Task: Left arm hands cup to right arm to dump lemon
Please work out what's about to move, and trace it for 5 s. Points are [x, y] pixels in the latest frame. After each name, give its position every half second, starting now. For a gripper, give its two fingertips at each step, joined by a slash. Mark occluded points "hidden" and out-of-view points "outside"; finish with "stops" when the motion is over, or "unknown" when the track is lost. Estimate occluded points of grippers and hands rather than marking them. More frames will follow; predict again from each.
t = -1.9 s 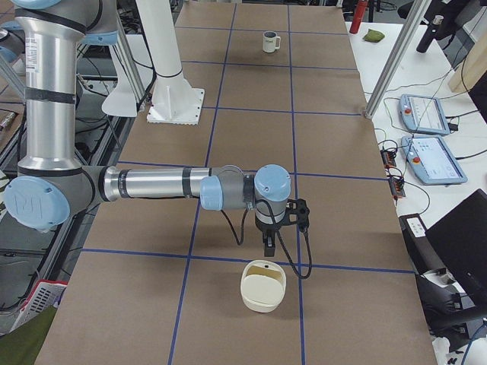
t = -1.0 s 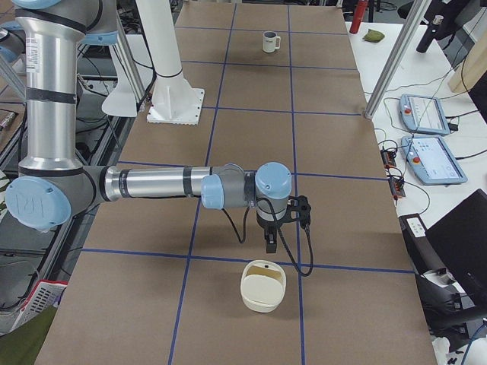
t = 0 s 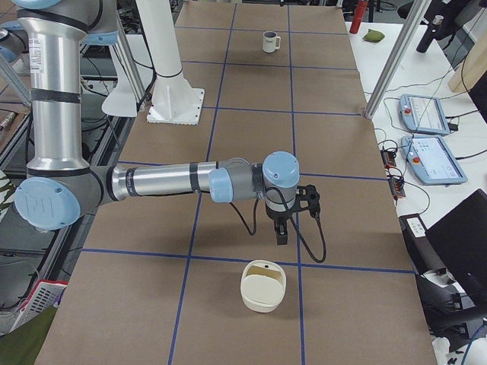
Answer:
white mug: [270, 42] [270, 42] [270, 42] [270, 42] [270, 42] [270, 42] [270, 42] [283, 42] [297, 42] [311, 44] [322, 54]
robot's left gripper: [279, 6]/[280, 11] [275, 18]/[277, 24] [270, 26]/[272, 32] [267, 31]/[269, 37] [268, 34]/[269, 40] [268, 37]/[269, 40] [268, 39]/[268, 39] [278, 34]/[278, 34] [291, 33]/[292, 33] [304, 38]/[305, 38] [316, 48]/[316, 49]
robot's right gripper: [277, 214]/[281, 240] [277, 214]/[280, 240] [278, 211]/[282, 237] [278, 209]/[283, 234] [277, 208]/[282, 233] [277, 207]/[282, 232] [279, 202]/[284, 227] [288, 189]/[295, 213] [309, 151]/[319, 171] [314, 116]/[325, 132] [303, 99]/[315, 112]

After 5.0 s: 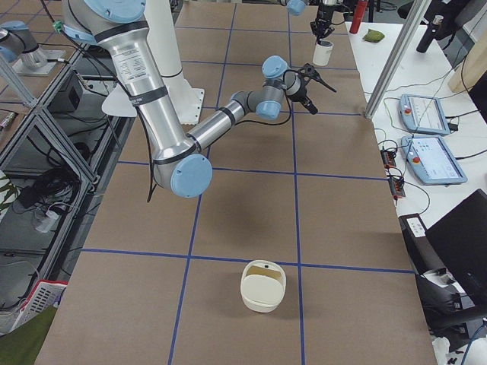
white mug: [323, 53] [320, 61] [318, 70] [315, 78] [309, 81] [303, 84] [297, 87] [295, 88] stops
robot's left gripper: [316, 48]/[316, 48] [314, 58]/[314, 58] [311, 67]/[312, 67] [309, 72]/[309, 72] [301, 78]/[302, 78] [295, 80]/[296, 80] [291, 79]/[291, 79] [290, 79]/[290, 79] stops
robot's right gripper: [304, 100]/[316, 113] [294, 92]/[306, 103] [289, 86]/[300, 95] stops

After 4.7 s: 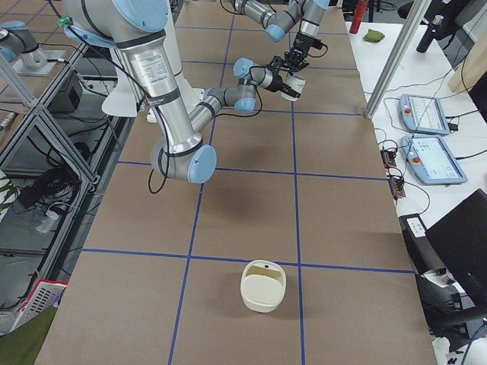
white mug: [294, 88] [296, 93] [297, 97] [301, 114] [305, 144] [301, 170] [292, 194] [283, 218] [280, 225] [278, 228] [278, 229]
robot's left gripper: [288, 80]/[288, 80] [285, 77]/[293, 81] [290, 67]/[304, 72] [299, 58]/[314, 63] [303, 54]/[318, 58] [305, 50]/[321, 54] [306, 48]/[322, 51] [309, 43]/[324, 45] [311, 32]/[323, 33] [302, 25]/[310, 26] [297, 19]/[303, 24]
robot's right gripper: [288, 89]/[299, 96] [289, 88]/[299, 95] [290, 93]/[300, 99] [302, 116]/[310, 124] [306, 146]/[315, 159] [298, 171]/[306, 187] [290, 193]/[296, 215] [279, 208]/[282, 232] [276, 212]/[276, 236] stops

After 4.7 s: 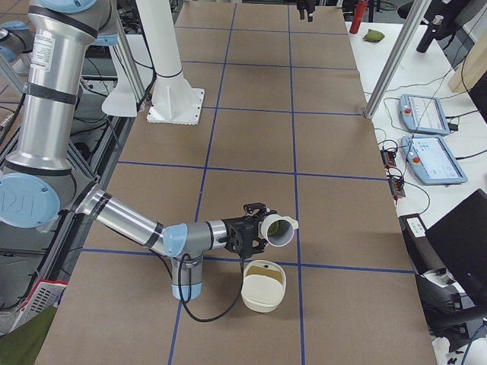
white mug: [278, 229] [277, 229] [277, 230] [277, 230] [278, 233] [278, 235] [274, 239] [269, 244] [265, 248] [269, 244] [273, 239]
robot's left gripper: [301, 23]/[308, 25] [294, 16]/[298, 22] [290, 13]/[294, 21] [290, 13]/[294, 21] [291, 13]/[294, 21] [291, 9]/[295, 18] stops
robot's right gripper: [277, 213]/[276, 238] [278, 215]/[276, 239] [273, 219]/[270, 241] [280, 216]/[274, 233] [284, 221]/[277, 230] [287, 226]/[278, 229] [283, 231]/[275, 230] [274, 242]/[268, 238] [273, 243]/[266, 237] [276, 239]/[269, 234] [281, 227]/[276, 232]

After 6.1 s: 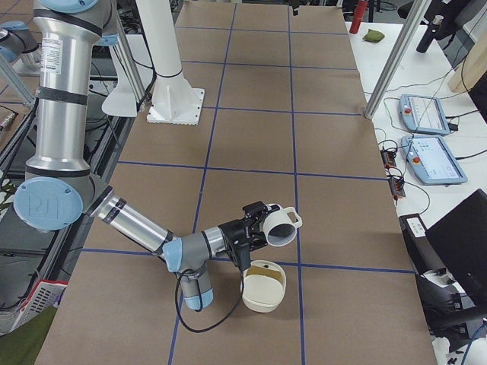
white mug: [279, 225] [297, 200] [315, 175] [331, 151] [333, 130] [320, 113] [307, 96] [299, 89] [293, 82] [289, 81] [288, 82]
robot's left gripper: [290, 9]/[294, 18] [288, 13]/[292, 22] [286, 20]/[289, 28] [285, 32]/[290, 37] [288, 38]/[296, 40] [292, 38]/[300, 38] [292, 45]/[298, 44] [288, 50]/[296, 49] [291, 55]/[299, 54] [288, 58]/[296, 58] [286, 63]/[293, 63]
robot's right gripper: [280, 208]/[280, 229] [291, 190]/[293, 214] [310, 169]/[313, 194] [329, 143]/[336, 165] [329, 127]/[337, 143] [313, 107]/[320, 118] [302, 97]/[308, 107] [294, 93]/[298, 99] [290, 85]/[294, 90] [288, 86]/[292, 89] [287, 88]/[292, 89]

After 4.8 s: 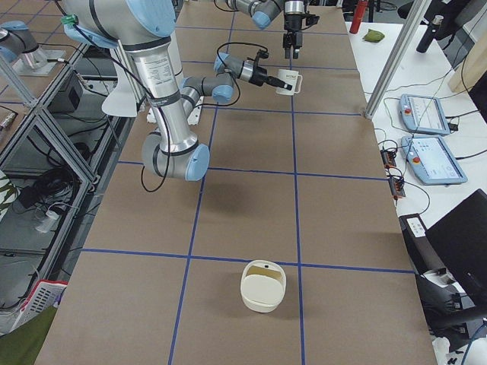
white mug: [288, 82] [288, 82] [288, 81] [288, 81] [288, 81] [288, 81] [288, 81] [289, 80] [291, 79] [309, 64] [326, 50]
robot's left gripper: [287, 61]/[294, 61] [286, 66]/[293, 66] [284, 72]/[290, 73] [282, 76]/[287, 77] [283, 77]/[286, 77] [283, 77]/[285, 78] [283, 78]/[285, 78] [283, 78]/[284, 78] [286, 76]/[287, 76] [300, 67]/[300, 67] [321, 50]/[321, 50]

